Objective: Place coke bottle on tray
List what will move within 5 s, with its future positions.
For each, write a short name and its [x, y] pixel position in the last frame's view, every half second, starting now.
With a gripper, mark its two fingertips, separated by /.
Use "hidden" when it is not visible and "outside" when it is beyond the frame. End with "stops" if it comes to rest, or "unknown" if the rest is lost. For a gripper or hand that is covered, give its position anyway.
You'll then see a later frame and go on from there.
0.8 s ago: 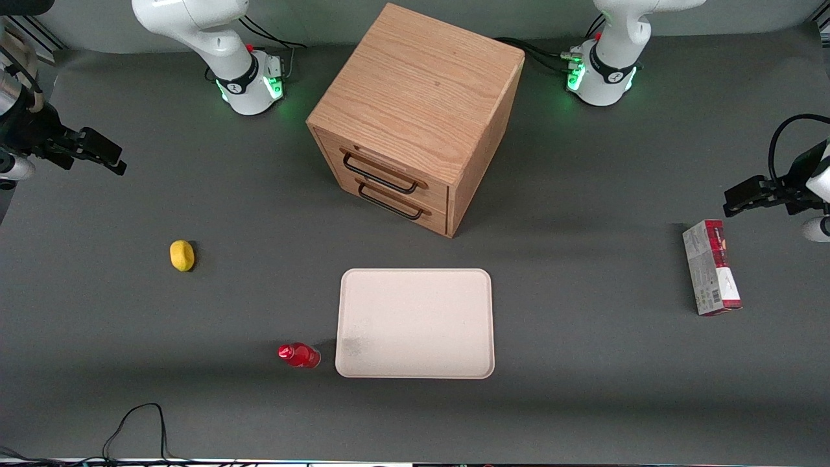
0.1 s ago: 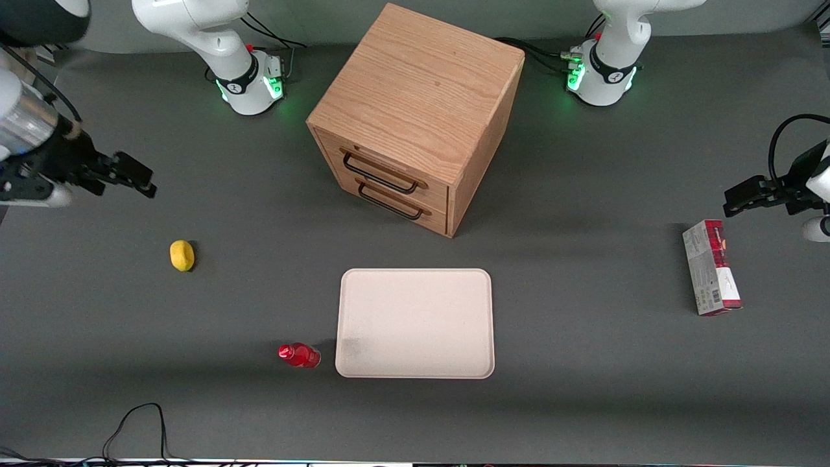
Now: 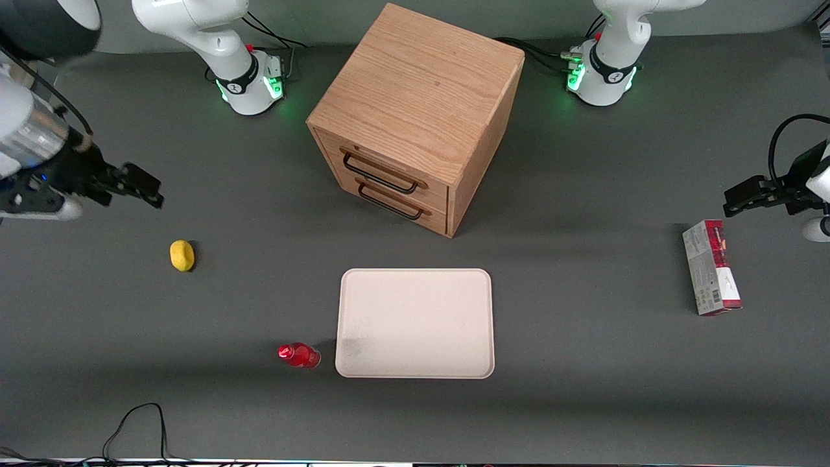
red coke bottle: [300, 355] [300, 355] [300, 355] [300, 355] [300, 355] [291, 350] [274, 333] [300, 326] [341, 344] [350, 349] [358, 354]
gripper: [114, 203]/[161, 205] [180, 288]/[228, 288] [245, 332]/[289, 326] [262, 351]/[303, 346] [276, 355]/[309, 351] [285, 355]/[302, 354] [240, 323]/[259, 324] [291, 314]/[310, 317] [325, 335]/[343, 338] [337, 342]/[353, 344] [324, 348]/[361, 353]

